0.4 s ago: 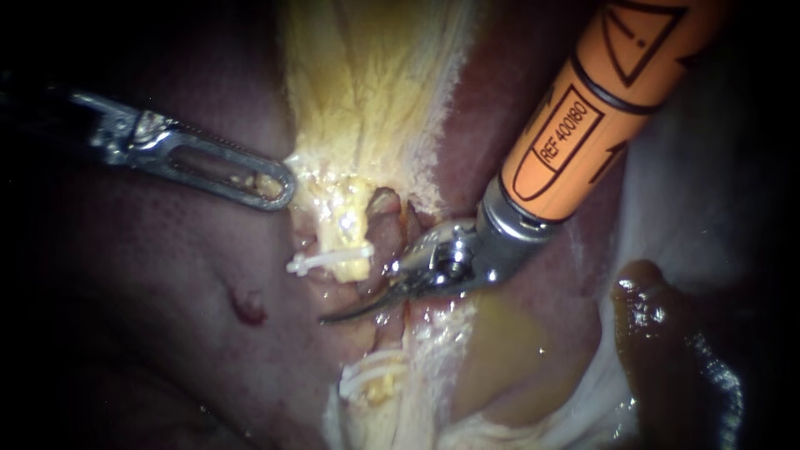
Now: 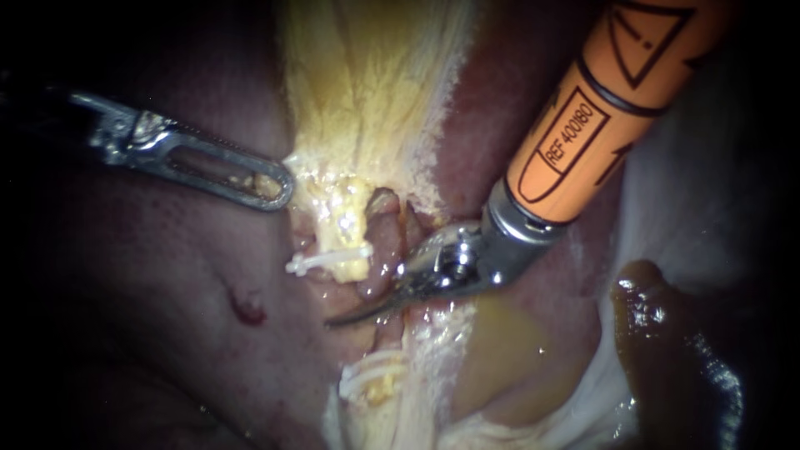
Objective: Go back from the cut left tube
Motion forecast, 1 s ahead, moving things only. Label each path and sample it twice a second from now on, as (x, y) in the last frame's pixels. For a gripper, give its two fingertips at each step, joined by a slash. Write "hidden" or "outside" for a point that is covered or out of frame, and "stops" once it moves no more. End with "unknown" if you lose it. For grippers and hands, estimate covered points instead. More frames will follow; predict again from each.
right gripper: (325, 323)/(328, 325) (352, 304)/(355, 354) (479, 238)/(488, 307)

